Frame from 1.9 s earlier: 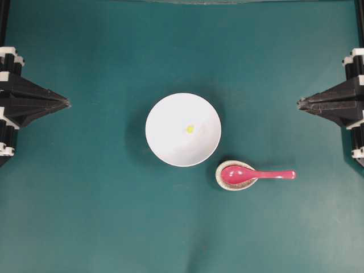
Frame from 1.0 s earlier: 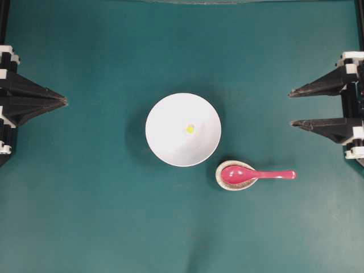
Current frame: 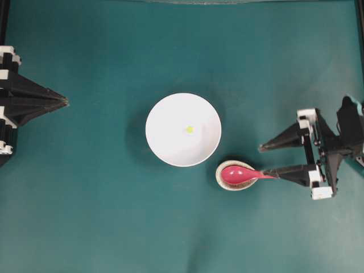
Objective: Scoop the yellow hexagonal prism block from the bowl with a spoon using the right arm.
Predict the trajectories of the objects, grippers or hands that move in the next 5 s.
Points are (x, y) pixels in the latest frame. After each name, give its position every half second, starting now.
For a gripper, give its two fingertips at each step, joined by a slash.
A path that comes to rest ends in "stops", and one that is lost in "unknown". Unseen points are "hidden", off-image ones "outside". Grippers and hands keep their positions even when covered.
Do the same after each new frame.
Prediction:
red spoon: (255, 175) (255, 175) (255, 175) (255, 175) (255, 175) (255, 175) (254, 176) (254, 174) (253, 165) (245, 151) (232, 134)
robot's right gripper: (270, 179)/(265, 142) (273, 195)/(268, 160) (271, 194)/(268, 159) (270, 192)/(268, 158) (271, 191)/(269, 160) (271, 191)/(269, 161) (271, 189)/(269, 163) (270, 183)/(268, 163) (272, 174)/(270, 153) (266, 164)/(263, 141) (250, 136)/(250, 114)

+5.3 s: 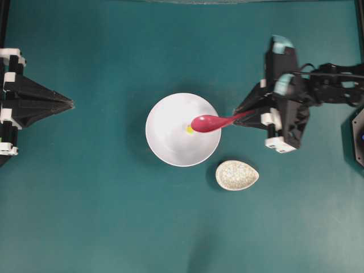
red spoon: (220, 120) (211, 124) (217, 119) (212, 122) (207, 124) (200, 126) (192, 127) (186, 129) (185, 130) (185, 129) (186, 120)
yellow hexagonal prism block: (190, 129) (190, 129) (190, 129) (186, 130) (182, 130) (174, 130) (165, 131) (165, 129) (166, 131) (167, 130) (166, 122)
robot's right gripper: (236, 127)/(237, 106) (223, 131)/(222, 111) (228, 125)/(229, 106) (227, 129)/(227, 110) (218, 131)/(219, 112) (206, 131)/(207, 112) (197, 132)/(198, 113) (196, 135)/(197, 116) (196, 138)/(197, 119) (195, 136)/(196, 116) (199, 130)/(199, 110)

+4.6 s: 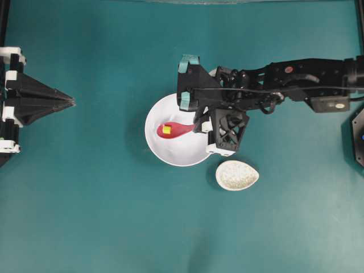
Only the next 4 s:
red spoon: (185, 129) (186, 118) (190, 108) (205, 100) (216, 95) stops
yellow hexagonal prism block: (167, 130) (166, 120) (167, 110) (179, 102) (189, 97) stops
robot's right gripper: (195, 135)/(196, 115) (200, 128)/(200, 107) (203, 116)/(202, 93) (222, 110)/(221, 85) (236, 106)/(235, 80) stops

